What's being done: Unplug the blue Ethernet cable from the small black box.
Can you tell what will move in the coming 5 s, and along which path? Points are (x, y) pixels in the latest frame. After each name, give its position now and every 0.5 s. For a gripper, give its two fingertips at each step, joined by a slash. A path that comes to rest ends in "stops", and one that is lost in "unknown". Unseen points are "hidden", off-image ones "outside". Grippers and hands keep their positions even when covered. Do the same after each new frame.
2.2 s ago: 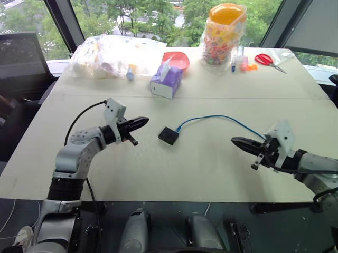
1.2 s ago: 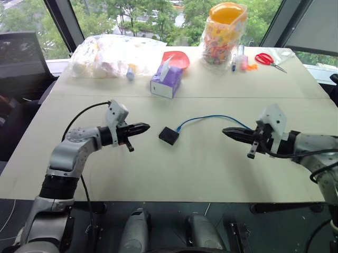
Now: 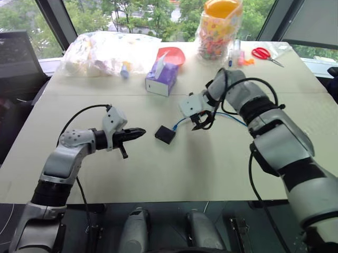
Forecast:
small black box: (165, 135) (165, 135) (166, 136) (173, 119) (180, 103) (183, 95) (183, 94) (182, 92) (181, 94) (174, 101) (168, 106)
blue Ethernet cable: (238, 122) (238, 122) (238, 122) (243, 117) (247, 115) (249, 118) (249, 118) (248, 118) (249, 118) (246, 123) (243, 133)
left gripper: (145, 130)/(146, 132) (144, 129)/(144, 131) (143, 129)/(143, 131) (150, 117)/(151, 119) (162, 102)/(165, 107) (172, 90)/(179, 100) (178, 90)/(186, 100) (182, 93)/(188, 101) (184, 98)/(186, 102) (177, 104)/(178, 109) (171, 107)/(172, 114)
right gripper: (184, 115)/(192, 130) (176, 119)/(185, 132) (173, 125)/(180, 132) (180, 114)/(183, 117) (188, 100)/(189, 103) (193, 93)/(193, 96) (193, 93)/(193, 96) (193, 92)/(192, 95) (191, 94)/(189, 105) (191, 100)/(186, 121) (194, 105)/(189, 124)

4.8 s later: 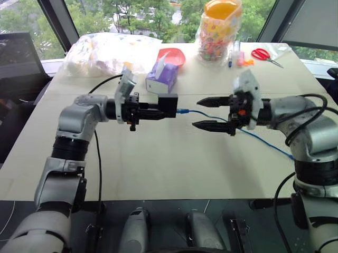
small black box: (168, 106) (169, 105) (170, 105) (170, 107) (170, 107) (170, 108) (171, 109) (174, 111) (179, 114) (182, 116) (180, 118)
blue Ethernet cable: (243, 131) (243, 136) (243, 139) (242, 140) (242, 141) (242, 141) (241, 141) (245, 141) (252, 140) (258, 140) (260, 140)
left gripper: (171, 108)/(172, 114) (172, 107)/(173, 114) (173, 107)/(173, 114) (172, 109)/(172, 116) (172, 110)/(172, 117) (173, 111)/(172, 117) (173, 112)/(173, 118) (176, 113)/(176, 120) (181, 116)/(181, 122) (185, 117)/(185, 123) (178, 115)/(184, 125)
right gripper: (196, 103)/(192, 124) (190, 108)/(186, 123) (187, 109)/(182, 120) (184, 111)/(181, 118) (183, 112)/(181, 117) (182, 113)/(180, 118) (181, 114)/(180, 118) (205, 110)/(203, 113) (244, 103)/(243, 106) (268, 100)/(265, 103) (253, 106)/(243, 109)

